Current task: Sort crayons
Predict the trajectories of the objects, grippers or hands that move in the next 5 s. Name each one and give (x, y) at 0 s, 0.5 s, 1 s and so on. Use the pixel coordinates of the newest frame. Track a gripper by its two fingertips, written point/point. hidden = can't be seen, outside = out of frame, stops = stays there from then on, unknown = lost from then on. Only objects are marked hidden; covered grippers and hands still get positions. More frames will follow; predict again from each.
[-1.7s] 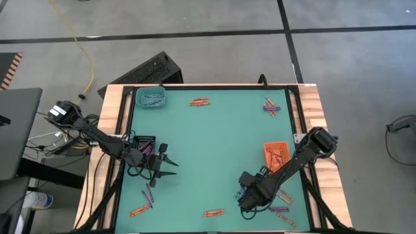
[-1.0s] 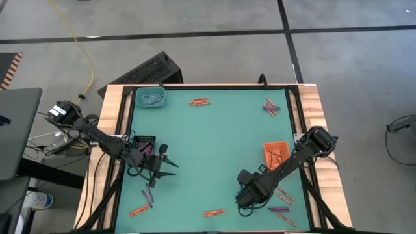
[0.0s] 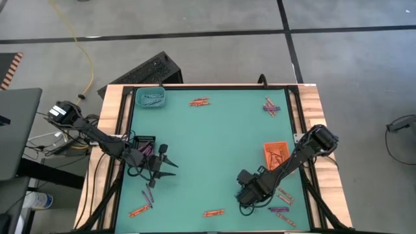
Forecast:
blue crayon: hidden hidden hidden hidden (218, 155) (206, 144) (199, 135) (196, 133) stops
robot's left gripper: (178, 168)/(176, 175) (178, 168)/(176, 175) (179, 165)/(178, 172) (184, 152)/(183, 159) (190, 135)/(189, 142) (189, 132)/(187, 139) (193, 128)/(191, 136) (197, 130)/(196, 135) (196, 128)/(195, 134) (197, 126)/(197, 134) (196, 130)/(196, 133)
robot's right gripper: (251, 188)/(255, 182) (252, 186)/(253, 184) (250, 181)/(250, 181) (236, 168)/(236, 168) (219, 154)/(219, 154) (207, 142)/(207, 142) (197, 133)/(197, 133) (194, 130)/(194, 130) stops

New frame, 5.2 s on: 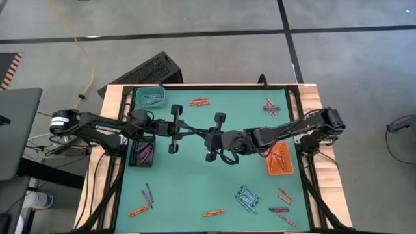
blue crayon: (196, 131) (197, 129) (196, 126) (191, 114) (179, 98) (170, 93) hidden hidden hidden hidden (153, 99)
robot's left gripper: (196, 131)/(196, 132) (197, 132)/(197, 132) (199, 126)/(199, 127) (193, 112)/(193, 112) (181, 97)/(181, 98) (172, 90)/(172, 91) (162, 88)/(162, 88) (155, 95)/(155, 96) (154, 95)/(155, 97) (165, 93)/(167, 98) (184, 127)/(184, 132)
robot's right gripper: (197, 130)/(197, 129) (198, 129)/(199, 127) (206, 127)/(208, 120) (220, 123)/(223, 117) (222, 122)/(225, 116) (221, 125)/(224, 119) stops

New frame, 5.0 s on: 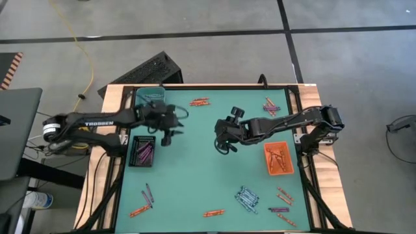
robot's left gripper: (184, 127)/(184, 132) (186, 144)/(185, 150) (186, 148)/(185, 154) (187, 147)/(186, 152) (188, 143)/(187, 149) (187, 145)/(187, 150) (187, 145)/(187, 150) (187, 145)/(187, 151) (188, 145)/(187, 150) (189, 144)/(188, 150) (188, 117)/(189, 122)
robot's right gripper: (219, 127)/(222, 120) (217, 134)/(219, 127) (213, 128)/(214, 122) (209, 112)/(210, 105) (206, 104)/(207, 99) (208, 106)/(208, 101) (208, 107)/(209, 103) (209, 106)/(209, 103) (206, 105)/(208, 103) (206, 103)/(208, 100) (212, 108)/(214, 105)

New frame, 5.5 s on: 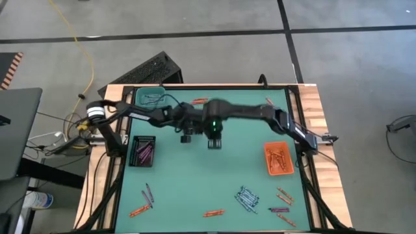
orange crayon: hidden hidden hidden hidden hidden (203, 118) (204, 119) (205, 121) (207, 124) (202, 132) (202, 136)
robot's left gripper: (198, 124)/(198, 129) (203, 126)/(202, 131) (203, 131)/(202, 136) (198, 121)/(197, 126) (199, 112)/(199, 118) (201, 115)/(200, 119) (198, 119)/(198, 122) (200, 120)/(200, 120) (204, 124)/(204, 124) (199, 130)/(199, 130) (199, 135)/(199, 135)
robot's right gripper: (216, 139)/(216, 134) (217, 159)/(217, 154) (213, 137)/(214, 132) (217, 121)/(220, 116) (223, 146)/(226, 140) (221, 174)/(222, 168) (225, 174)/(227, 168) (233, 171)/(235, 167) (235, 163)/(240, 158) (223, 150)/(227, 144) (212, 138)/(215, 131)

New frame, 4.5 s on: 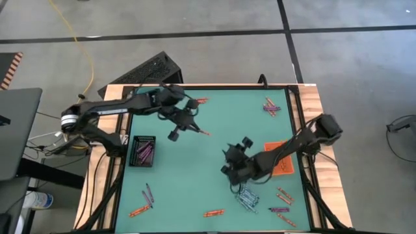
orange crayon: (202, 132) (202, 136) (204, 139) (206, 143) (207, 146) (207, 145) (222, 145) (237, 142) hidden hidden hidden
robot's left gripper: (199, 130)/(199, 130) (199, 135)/(199, 135) (202, 138)/(202, 138) (205, 141)/(205, 141) (205, 142)/(205, 142) (206, 141)/(206, 141) (205, 132)/(201, 140) (198, 145)/(194, 153) (198, 151)/(194, 159) (197, 155)/(193, 163) (198, 148)/(195, 156)
robot's right gripper: (223, 150)/(227, 144) (212, 138)/(215, 131) (208, 146)/(210, 137) (206, 149)/(206, 142) (206, 150)/(206, 146) (206, 148)/(206, 148) (211, 143)/(211, 143) (252, 142)/(252, 142) (276, 153)/(276, 153) (277, 157)/(280, 156) (276, 158)/(279, 156)

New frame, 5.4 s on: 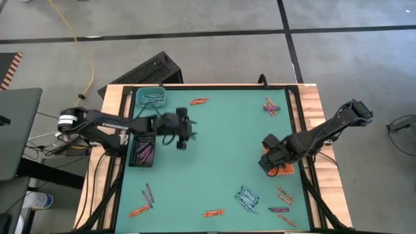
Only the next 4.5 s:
orange crayon: (198, 103) (198, 103) (198, 103) (198, 103) (197, 102) (196, 103) (195, 105) (195, 109) (196, 111) (196, 112)
robot's left gripper: (197, 123)/(197, 131) (194, 100)/(195, 108) (199, 102)/(199, 109) (197, 103)/(197, 109) (199, 101)/(199, 107) (196, 101)/(197, 107) (194, 103)/(195, 109) (195, 108)/(195, 113) (194, 111)/(194, 115) (197, 114)/(197, 114)
robot's right gripper: (269, 156)/(272, 154) (256, 150)/(257, 147) (253, 151)/(255, 148) (253, 150)/(254, 146) (253, 149)/(254, 146) (252, 148)/(254, 145) (252, 149)/(254, 145) stops

